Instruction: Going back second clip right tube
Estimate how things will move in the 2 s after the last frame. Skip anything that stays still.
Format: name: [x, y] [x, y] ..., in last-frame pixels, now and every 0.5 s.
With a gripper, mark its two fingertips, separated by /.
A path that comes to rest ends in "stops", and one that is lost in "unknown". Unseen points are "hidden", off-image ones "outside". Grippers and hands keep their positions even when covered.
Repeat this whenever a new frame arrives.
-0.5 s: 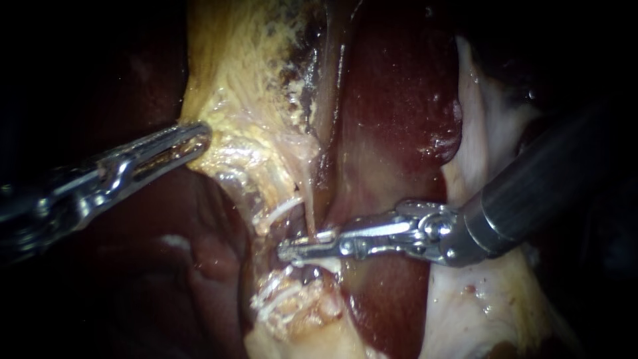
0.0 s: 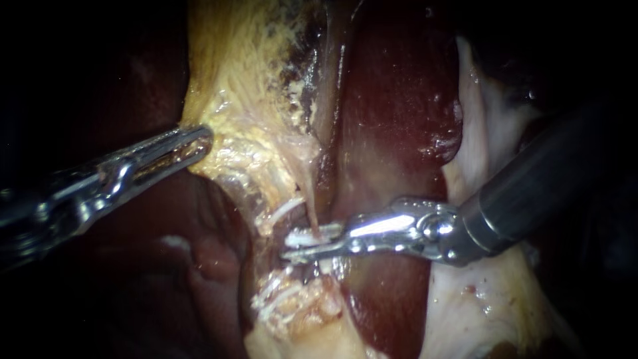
right gripper: [282, 256]/[291, 235] [295, 246]/[312, 213] [281, 266]/[302, 228] [335, 250]/[341, 199] [363, 239]/[359, 181]

